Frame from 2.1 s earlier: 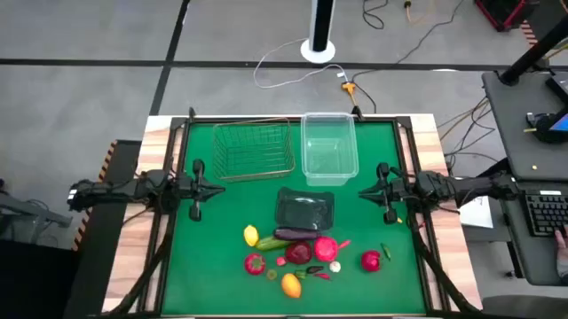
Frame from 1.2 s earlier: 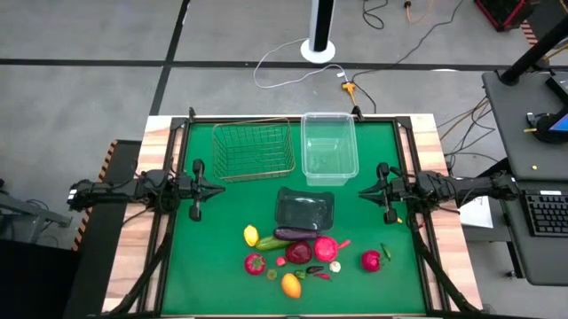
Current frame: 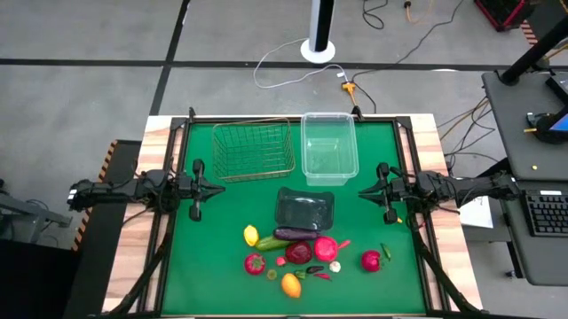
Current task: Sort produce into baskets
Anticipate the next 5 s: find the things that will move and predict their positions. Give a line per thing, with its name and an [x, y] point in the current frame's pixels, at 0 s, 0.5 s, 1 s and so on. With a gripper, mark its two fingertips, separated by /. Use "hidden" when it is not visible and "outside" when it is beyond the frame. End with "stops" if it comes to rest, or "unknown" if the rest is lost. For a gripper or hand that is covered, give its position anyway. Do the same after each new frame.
robot's left gripper: [225, 190]/[225, 190] [225, 190]/[225, 190] [225, 179]/[225, 179] [213, 167]/[213, 167] [209, 177]/[209, 177] [236, 180]/[236, 180] [239, 175]/[239, 175] stops
robot's right gripper: [357, 197]/[356, 196] [357, 196]/[357, 195] [358, 170]/[358, 169] [367, 180]/[368, 179] [379, 190]/[380, 190] [386, 228]/[386, 227] [396, 274]/[398, 272] [379, 278]/[394, 269] [364, 267]/[383, 259] stops

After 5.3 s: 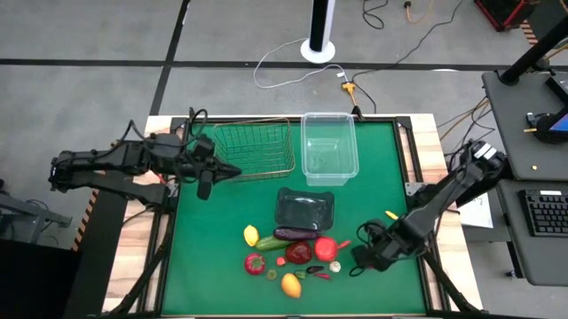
red pomegranate: hidden hidden [292, 152] [277, 149] [259, 144] [264, 144] [268, 143] stops
robot's left gripper: [242, 172]/[242, 172] [248, 172]/[248, 172] [242, 160]/[242, 160] [224, 132]/[224, 132] [223, 131]/[223, 131] [224, 130]/[224, 130] [229, 137]/[229, 137] [252, 150]/[252, 150] [270, 168]/[270, 168] [241, 211]/[241, 211] [235, 221]/[240, 224]
robot's right gripper: [363, 261]/[377, 255] [334, 211]/[347, 204] [296, 166]/[306, 153] [262, 145]/[272, 132] [257, 151]/[265, 138] [256, 154]/[266, 140] [262, 147]/[272, 132] [291, 170]/[299, 148] [325, 197]/[329, 174] [338, 198]/[342, 179] [331, 199]/[336, 180]

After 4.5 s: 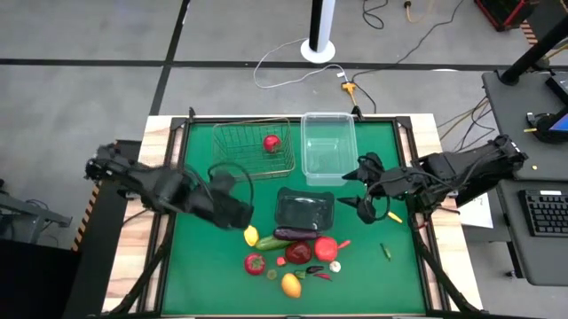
yellow lemon: [251, 235] hidden hidden hidden hidden hidden hidden hidden hidden hidden [261, 156]
robot's left gripper: [241, 211]/[241, 211] [235, 221]/[240, 224] [235, 221]/[248, 225] [241, 229]/[256, 233] [243, 232]/[256, 234] [247, 234]/[256, 236] [244, 208]/[250, 213] [243, 131]/[250, 135] [246, 142]/[252, 145] [239, 142]/[248, 147] [241, 140]/[252, 146]

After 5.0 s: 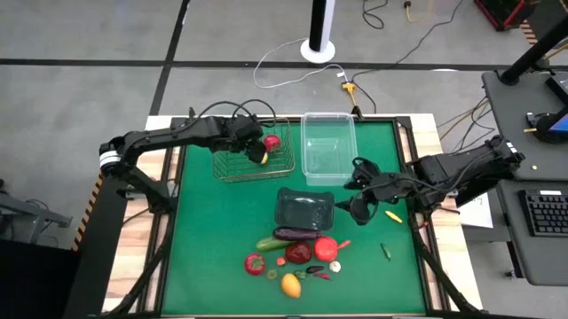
robot's left gripper: [241, 140]/[252, 146] [256, 153]/[266, 163] [256, 174]/[264, 186] [255, 172]/[262, 183] [254, 167]/[261, 178] [253, 164]/[261, 174] [253, 165]/[262, 175] [256, 177]/[263, 187] [256, 185]/[263, 195] [255, 192]/[262, 202] [255, 192]/[262, 202]
robot's right gripper: [337, 205]/[344, 189] [364, 230]/[376, 217] [377, 251]/[391, 243] [381, 249]/[393, 242] [381, 250]/[389, 245] [383, 247]/[384, 246] [377, 241]/[377, 241] [353, 220]/[353, 220] [325, 204]/[325, 204] [308, 207]/[308, 207] [315, 149]/[315, 149]

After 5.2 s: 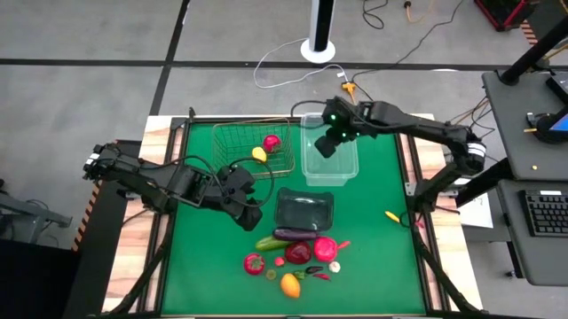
green cucumber: [278, 242] [278, 242] [278, 242] [278, 242] [278, 242] [278, 242] [278, 242] [277, 242] [274, 242] [278, 233] [294, 212]
robot's left gripper: [255, 192]/[262, 202] [254, 197]/[261, 207] [255, 232]/[260, 244] [265, 237]/[269, 250] [265, 242]/[266, 250] [264, 237]/[267, 251] [265, 236]/[268, 250] [266, 239]/[268, 246] [259, 238]/[259, 246] [251, 236]/[251, 244] [276, 212]/[277, 220]
robot's right gripper: [326, 136]/[327, 136] [326, 136]/[332, 131] [328, 139]/[336, 130] [327, 146]/[336, 135] stops

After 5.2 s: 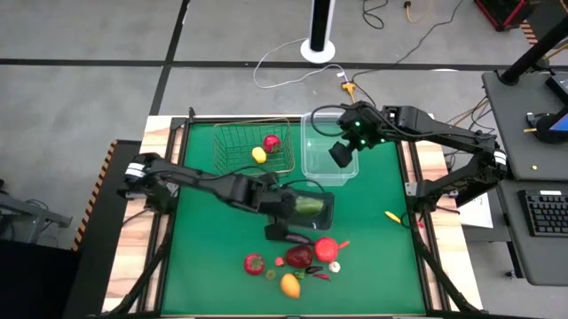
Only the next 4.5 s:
green cucumber: [300, 205] [301, 208] [303, 216] stops
robot's left gripper: [285, 205]/[286, 212] [288, 200]/[290, 212] [283, 198]/[287, 212] [265, 175]/[267, 188] [238, 168]/[237, 182] [240, 167]/[240, 180] stops
robot's right gripper: [330, 151]/[341, 138] [332, 152]/[343, 140] [344, 164]/[355, 154] [345, 239]/[359, 228] [330, 257]/[347, 248] [320, 252]/[337, 243] [319, 252]/[335, 244] [323, 247]/[333, 242] [333, 239]/[338, 236] [329, 246]/[346, 240]

